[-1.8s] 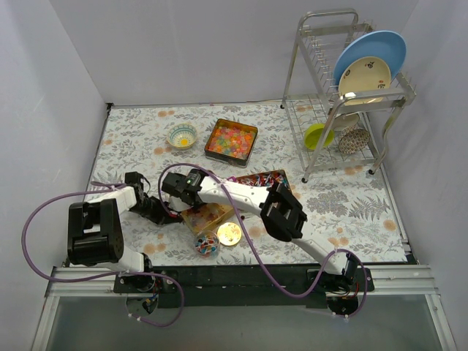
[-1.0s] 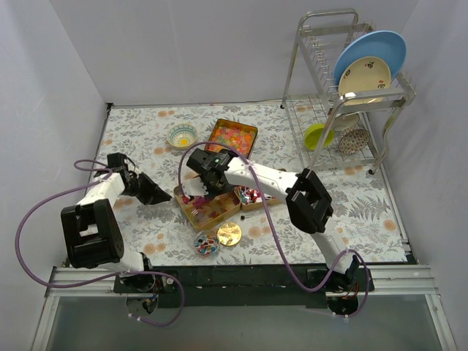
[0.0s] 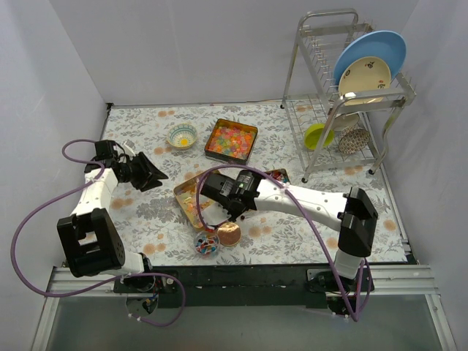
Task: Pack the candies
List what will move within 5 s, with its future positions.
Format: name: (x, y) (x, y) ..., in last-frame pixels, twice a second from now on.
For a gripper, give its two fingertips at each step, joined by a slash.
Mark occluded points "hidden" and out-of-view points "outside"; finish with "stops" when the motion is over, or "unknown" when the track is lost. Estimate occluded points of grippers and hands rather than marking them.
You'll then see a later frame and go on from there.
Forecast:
magenta plastic scoop: (227, 212) (229, 213) (225, 212) (223, 211) (220, 195) (214, 176) (212, 172) (216, 170) (216, 171) (216, 171) (231, 169)
robot's left gripper: (162, 183)/(167, 177) (160, 180)/(165, 174) (155, 177)/(162, 170) (154, 176)/(162, 168) (162, 171)/(168, 165) (187, 177)/(190, 173) (191, 171)/(191, 170) (194, 176)/(194, 176) stops
robot's right gripper: (248, 196)/(244, 191) (247, 201)/(241, 196) (242, 199)/(237, 195) (238, 199)/(232, 195) (239, 183)/(235, 177) (238, 162)/(236, 156) (232, 166)/(231, 159) (237, 170)/(236, 162) (236, 170)/(235, 162) (234, 177)/(233, 165) (233, 174)/(233, 168)

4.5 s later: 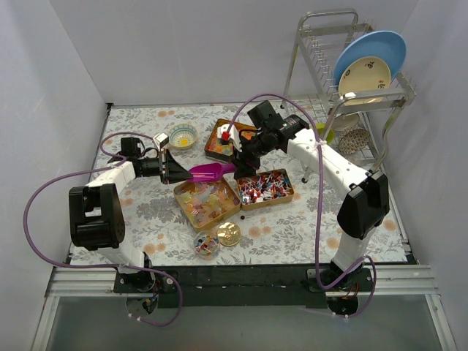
magenta plastic scoop: (216, 171) (232, 169) (248, 166) (264, 164) (262, 146) (259, 136) (254, 139) (238, 146) (227, 150) stops
dark tin of bright candies: (231, 142) (233, 142) (234, 141) (235, 141) (229, 148) (224, 153) stops
gold tin of pastel candies: (207, 198) (207, 198) (207, 198) (207, 198) (207, 198) (206, 200) (204, 205) stops
robot's left gripper: (193, 176)/(193, 175) (193, 176)/(193, 174) (190, 139)/(197, 135) (211, 139)/(218, 139) (207, 146)/(209, 146) (201, 159)/(203, 159) (190, 160)/(203, 159) (185, 179)/(186, 178) (195, 183)/(196, 183) (198, 183)/(199, 182) (200, 182)/(201, 182)
robot's right gripper: (234, 178)/(234, 165) (233, 174)/(233, 168) (264, 165)/(266, 159) (277, 170)/(280, 165) (276, 159)/(278, 154) (271, 140)/(273, 134) (267, 132)/(265, 126) (254, 131)/(250, 126) (245, 138)/(240, 134) (235, 145)/(230, 141) (250, 136)/(246, 131)

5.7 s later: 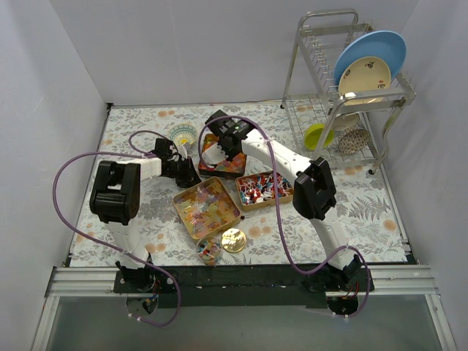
magenta plastic scoop: (229, 151) (230, 150) (232, 151) (232, 153) (231, 155) (230, 157) (231, 158) (234, 157) (237, 157) (240, 156) (242, 157)
dark tin of bright candies: (223, 156) (223, 156) (224, 156) (224, 156) (225, 157) (225, 157) (226, 157) (230, 157) (233, 156) (235, 156) (237, 156)
robot's right gripper: (246, 141)/(242, 136) (245, 141)/(241, 135) (248, 140)/(244, 135) (246, 145)/(242, 140) (240, 150)/(237, 145) (242, 156)/(239, 151) (243, 160)/(240, 155) (248, 161)/(246, 156) (253, 157)/(251, 152) (255, 158)/(254, 153) (257, 160)/(257, 155)

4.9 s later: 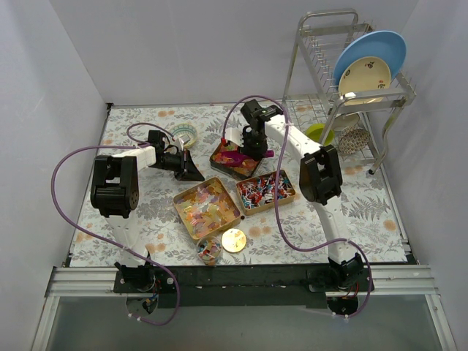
magenta plastic scoop: (242, 157) (244, 156) (246, 155) (246, 158) (245, 154) (243, 149) (233, 165) (225, 208) (230, 232) (227, 233) (225, 234)
dark tin of bright candies: (237, 156) (238, 156) (240, 157) (245, 158) stops
robot's left gripper: (204, 179)/(205, 179) (204, 179)/(205, 179) (204, 180)/(204, 180) (203, 182)/(203, 181) (201, 184)/(202, 184) (199, 183)/(200, 182) (187, 173)/(190, 172) (165, 173)/(171, 171) (160, 180)/(167, 179) stops
robot's right gripper: (256, 160)/(256, 154) (257, 160)/(258, 155) (256, 161)/(257, 157) (261, 165)/(262, 160) (260, 165)/(261, 160) (259, 161)/(261, 156) (252, 170)/(253, 163) (250, 211)/(248, 204) (256, 226)/(252, 220) (252, 221)/(248, 214) (253, 217)/(248, 211)

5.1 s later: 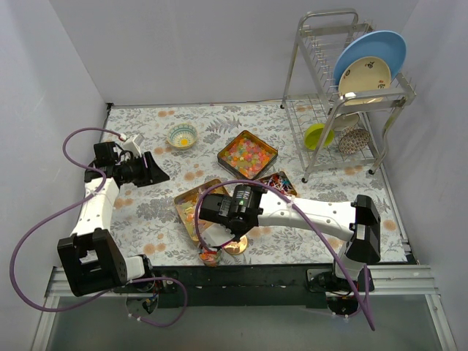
magenta plastic scoop: (224, 233) (237, 212) (252, 192) (279, 182) (277, 180) (274, 183) (268, 189) (264, 195) (262, 199) (262, 197) (267, 192)
gold tin of lollipops: (267, 195) (267, 195) (267, 195) (267, 195) (266, 195) (266, 195) (265, 195) (264, 195) (260, 197) stops
robot's left gripper: (162, 178)/(169, 177) (164, 178)/(170, 176) (172, 181)/(174, 181) (186, 184)/(187, 184) (189, 189)/(189, 189) (189, 189)/(190, 189) (189, 190)/(190, 190) (189, 191)/(190, 190) (188, 187)/(189, 186) (188, 185)/(189, 185) (187, 181)/(188, 181)
robot's right gripper: (253, 215)/(248, 209) (254, 210)/(249, 205) (280, 175)/(276, 168) (308, 170)/(305, 164) (303, 169)/(299, 163) (290, 173)/(286, 168) (292, 180)/(288, 175) (281, 184)/(278, 179) (285, 194)/(283, 188) (284, 202)/(283, 196) (287, 195)/(286, 189)

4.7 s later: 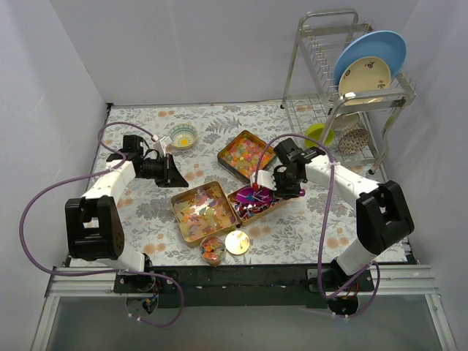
magenta plastic scoop: (264, 195) (269, 189) (246, 208) (234, 230) (232, 229) (235, 223) (260, 217) (295, 211) (315, 206) stops
robot's left gripper: (188, 185)/(189, 184) (186, 179)/(188, 179) (181, 183)/(185, 183) (172, 183)/(177, 183) (171, 184)/(177, 183) (170, 182)/(176, 182) (176, 182)/(182, 183) (175, 184)/(181, 185) (201, 201)/(201, 202) (213, 203)/(214, 203) (213, 188)/(214, 189)
robot's right gripper: (285, 198)/(284, 192) (289, 190)/(288, 184) (269, 199)/(266, 192) (260, 210)/(255, 205) (255, 209)/(249, 204) (256, 203)/(250, 198) (305, 194)/(305, 186) (334, 218)/(337, 212) (330, 220)/(333, 214) (326, 221)/(334, 208) (310, 203)/(317, 190)

